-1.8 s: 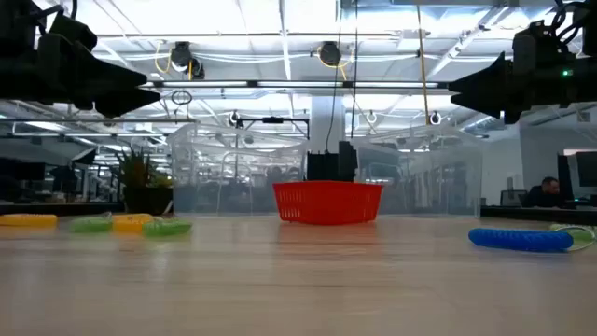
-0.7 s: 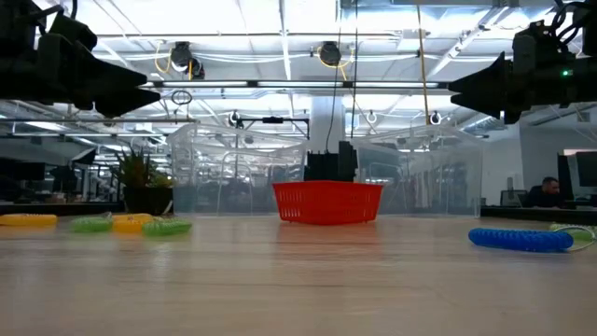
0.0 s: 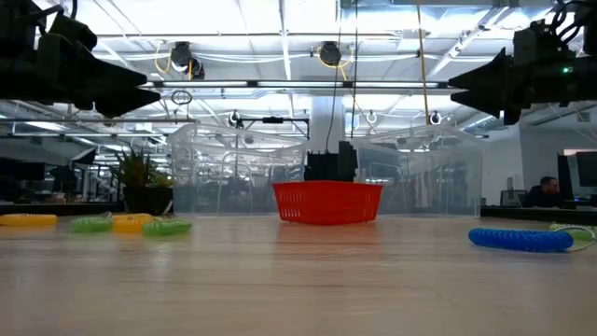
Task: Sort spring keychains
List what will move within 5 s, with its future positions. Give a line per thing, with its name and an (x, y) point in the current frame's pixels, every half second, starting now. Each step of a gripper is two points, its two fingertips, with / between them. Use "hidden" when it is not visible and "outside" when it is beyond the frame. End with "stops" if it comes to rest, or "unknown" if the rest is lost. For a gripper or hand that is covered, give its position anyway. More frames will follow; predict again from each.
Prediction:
robot's right gripper: (451, 91)/(455, 103) (441, 49)/(450, 66) (444, 29)/(452, 51) (468, 21)/(474, 46) (520, 12)/(520, 42) (544, 2)/(549, 32) (558, 1)/(588, 23) (579, 95)/outside (579, 165)/outside (576, 206)/outside (576, 240)/(595, 225)

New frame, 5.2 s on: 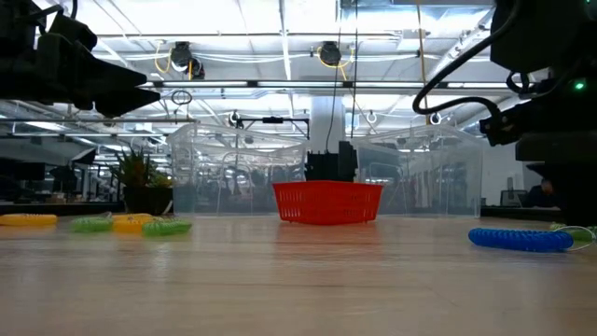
green spring keychain: (580, 232) (572, 222) (564, 212) (557, 187) (553, 105) (540, 40) (507, 44) (449, 80) (390, 110) (344, 135) (332, 163)
robot's right gripper: (576, 246)/(594, 231) (576, 246)/(584, 240) (567, 242)/(567, 242) (544, 189)/(544, 189) (548, 96)/(548, 96) (528, 47)/(528, 47) (491, 57)/(491, 57) (431, 90)/(431, 90) (375, 115)/(375, 115) (335, 137)/(335, 137) (319, 159)/(319, 159)

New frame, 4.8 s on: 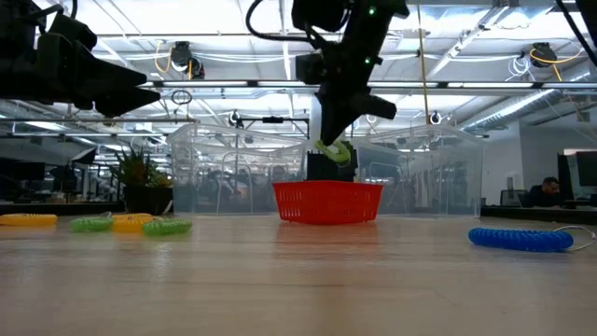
green spring keychain: (333, 152) (330, 179) hidden hidden hidden hidden hidden hidden hidden hidden hidden
robot's right gripper: (325, 150)/(325, 150) (317, 178)/(317, 178) (318, 188)/(314, 184) (325, 193)/(310, 180) (323, 176)/(308, 163) (338, 111)/(338, 108) (385, 62)/(392, 72) (449, 39)/(454, 56) (533, 35)/(534, 47) outside outside

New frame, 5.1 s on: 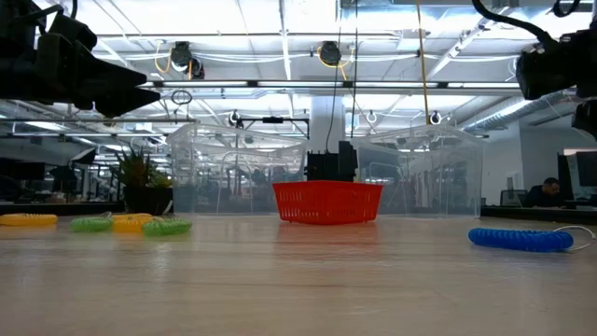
blue spring keychain: hidden hidden hidden hidden hidden hidden (585, 84) (562, 64) (501, 76) (452, 90) (432, 94)
robot's right gripper: outside outside outside outside outside outside (573, 114)/(573, 114) (528, 79)/(528, 79) (476, 87)/(476, 87) (437, 99)/(437, 99) (424, 100)/(424, 100)

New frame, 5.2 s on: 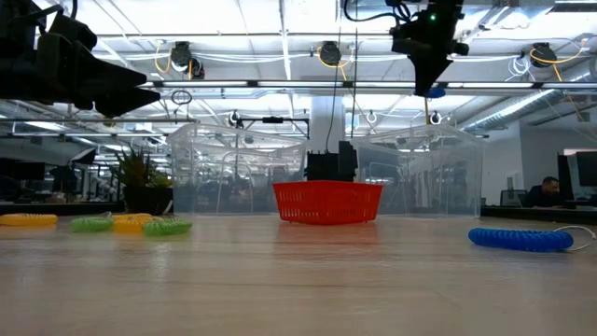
blue spring keychain: (430, 92) (432, 100) (434, 107) (436, 127) (438, 159) (431, 182) (429, 197) (426, 212) stops
robot's right gripper: (424, 97)/(424, 97) (422, 95)/(422, 95) (430, 102)/(430, 102) (431, 134)/(431, 134) (433, 166)/(433, 166) (428, 172)/(438, 168) (425, 162)/(439, 158) (441, 132)/(454, 131) (458, 111)/(474, 113) (479, 85)/(492, 96) (553, 51)/(556, 74)

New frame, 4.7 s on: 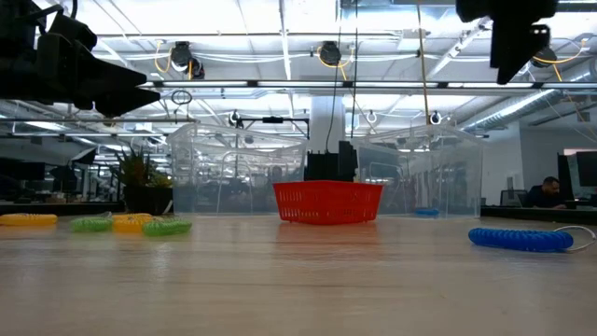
blue spring keychain: hidden hidden hidden hidden hidden hidden hidden hidden (570, 84) (516, 61) (457, 65)
robot's right gripper: (497, 73)/(505, 87) outside outside outside outside outside outside outside (560, 113)/(560, 113) (499, 70)/(499, 70) (457, 79)/(458, 79)

